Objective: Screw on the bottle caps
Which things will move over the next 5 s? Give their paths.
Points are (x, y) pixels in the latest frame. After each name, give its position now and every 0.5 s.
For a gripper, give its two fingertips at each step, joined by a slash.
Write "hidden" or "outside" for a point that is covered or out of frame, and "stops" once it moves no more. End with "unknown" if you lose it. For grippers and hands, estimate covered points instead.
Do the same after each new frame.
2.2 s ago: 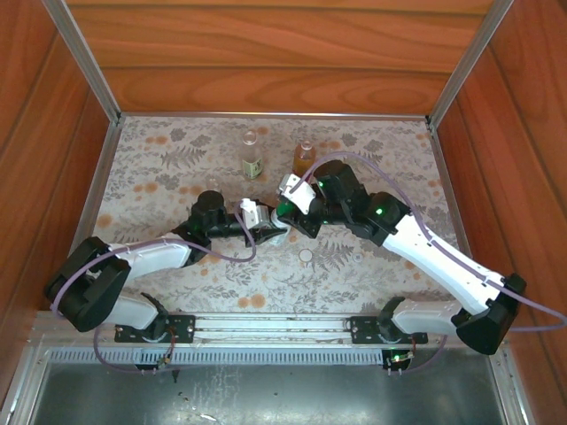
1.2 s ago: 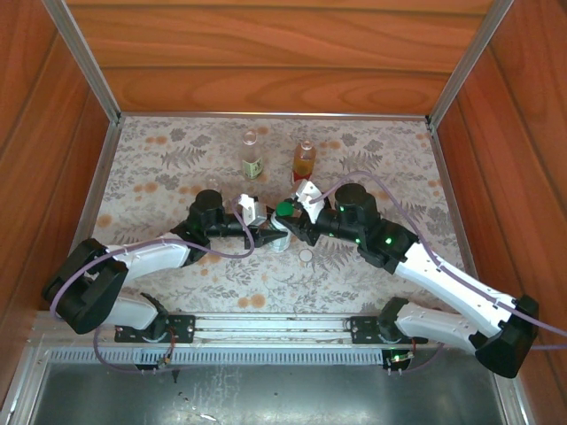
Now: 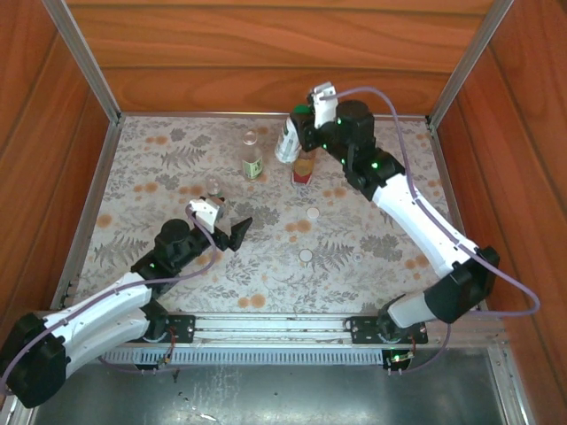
white yogurt bottle: (291, 138) (308, 108) (326, 127) (329, 141) (329, 142) (329, 142) hidden hidden (329, 142) stops
green bottle cap: (301, 112) (309, 74) hidden hidden hidden hidden hidden hidden (332, 120) stops
amber bottle with red label: (303, 164) (303, 164) (303, 164) (303, 164) (303, 164) (303, 164) (303, 165) (303, 166) (285, 211) (285, 228) (285, 228)
robot's left gripper: (225, 199)/(251, 218) (234, 196)/(259, 215) (239, 196)/(263, 215) (235, 193)/(261, 212) (240, 198)/(264, 216) (243, 200)/(267, 218) (244, 200)/(268, 218) (247, 201)/(268, 220) (254, 208)/(272, 233) (259, 214)/(276, 242) (265, 214)/(281, 241)
robot's right gripper: (292, 116)/(305, 111) (309, 75)/(321, 72) (332, 96)/(344, 96) (327, 114)/(338, 112) (327, 118)/(342, 115) (309, 123)/(330, 116) (297, 144)/(312, 138) (298, 149)/(306, 145) (279, 196)/(285, 189) (278, 213)/(285, 205) (277, 212)/(292, 197)

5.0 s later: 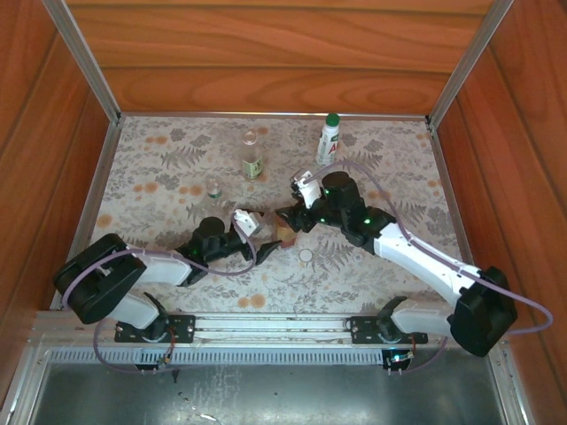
robot's left gripper: (265, 214)/(281, 241) (274, 208)/(290, 232) (282, 207)/(296, 230) (288, 209)/(299, 230) (290, 216)/(297, 234) (290, 222)/(294, 241) stops
robot's right gripper: (276, 212)/(292, 197) (301, 200)/(322, 191) (314, 207)/(337, 202) (316, 207)/(340, 204) (322, 215)/(354, 211) (344, 237)/(369, 242) (352, 252)/(368, 257) (352, 252)/(362, 255) (351, 254)/(361, 257) (339, 233)/(349, 234) (310, 211)/(320, 211)

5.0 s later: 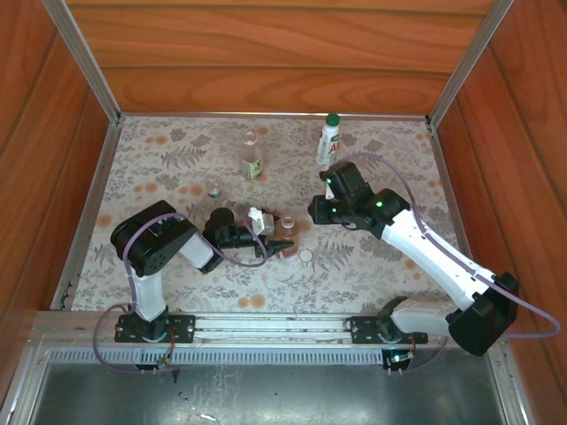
robot's right gripper: (309, 211)/(319, 210) (285, 210)/(295, 207) (286, 219)/(295, 214) (282, 219)/(291, 215) (281, 221)/(290, 216) (281, 223)/(291, 218) (281, 220)/(289, 216) (281, 222)/(290, 217) (276, 225)/(295, 216) (285, 215)/(296, 211) (288, 214)/(292, 213)

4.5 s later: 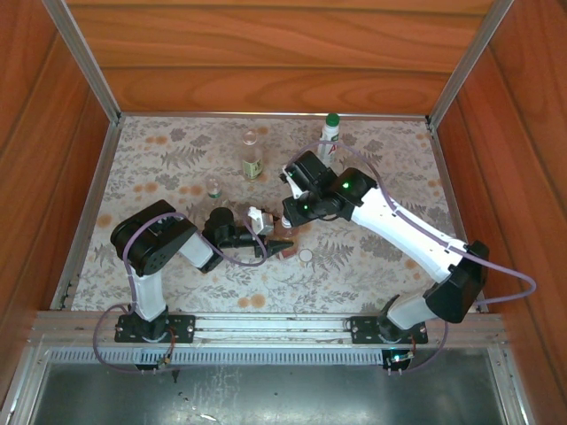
amber bottle with red label: (287, 237) (287, 237) (287, 237) (287, 237) (287, 237) (287, 237) (287, 237) (287, 238) (287, 240) (284, 240) (278, 251)
small white bottle cap: (287, 220) (287, 220) (287, 220) (287, 220) (288, 220) (288, 220) (288, 220) (288, 222) (288, 225) (286, 223) (281, 234)
robot's left gripper: (290, 225)/(293, 244) (290, 225)/(293, 244) (290, 225)/(293, 244) (291, 225)/(293, 243) (291, 225)/(293, 244) (291, 225)/(293, 244) (290, 225)/(293, 244) (290, 225)/(293, 244) (291, 227)/(293, 246) (289, 227)/(291, 246) (283, 237)/(284, 256)
robot's right gripper: (285, 215)/(296, 211) (288, 214)/(292, 213) (285, 219)/(292, 217) (287, 220)/(295, 217) (288, 215)/(292, 214) (292, 222)/(294, 222) (293, 218)/(299, 216) (288, 218)/(291, 217) (290, 222)/(292, 222) (292, 235)/(302, 229) (290, 243)/(290, 222)

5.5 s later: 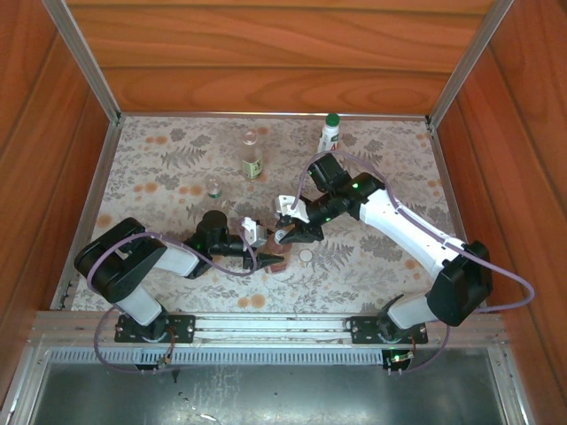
amber bottle with red label: (278, 252) (278, 253) (277, 253) (278, 241) (277, 220) (275, 233) (275, 237) (275, 240) (274, 237) (273, 231) (275, 233)
robot's left gripper: (283, 239)/(283, 259) (282, 240)/(283, 259) (282, 240)/(283, 259) (281, 226)/(285, 245) (277, 207)/(286, 225) (277, 224)/(282, 243) (278, 230)/(282, 251) (278, 233)/(281, 253) (278, 233)/(281, 253) (273, 215)/(280, 234) (276, 225)/(280, 246)
robot's right gripper: (281, 243)/(278, 229) (280, 242)/(278, 229) (280, 243)/(278, 231) (280, 231)/(281, 222) (284, 208)/(293, 207) (283, 223)/(293, 208) (286, 246)/(284, 227) (284, 243)/(282, 231) (284, 242)/(282, 232) (279, 220)/(287, 216) (283, 231)/(295, 216)

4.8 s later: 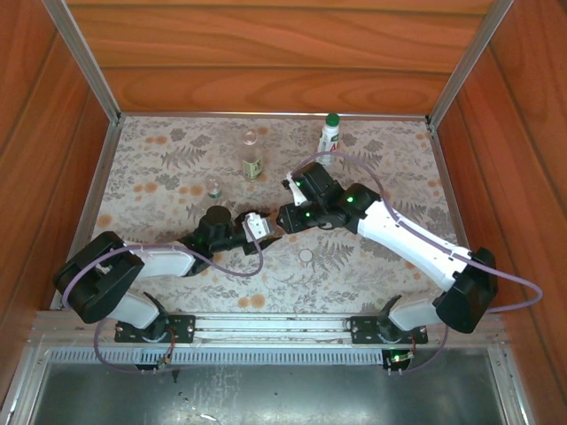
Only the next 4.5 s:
amber bottle with red label: (273, 228) (278, 240) (276, 242) (276, 242) (274, 234) stops
robot's left gripper: (275, 217)/(281, 237) (278, 231)/(281, 252) (278, 233)/(281, 254) (278, 233)/(281, 254) (277, 225)/(281, 245) (278, 224)/(282, 245) (279, 228)/(282, 248) stops
robot's right gripper: (278, 222)/(292, 218) (289, 248)/(289, 226) (285, 247)/(282, 233) (284, 244)/(282, 233) (281, 231)/(287, 224) (277, 239)/(290, 226) (287, 243)/(286, 222) (285, 240)/(284, 230) (278, 234)/(285, 228) (275, 240)/(289, 227)

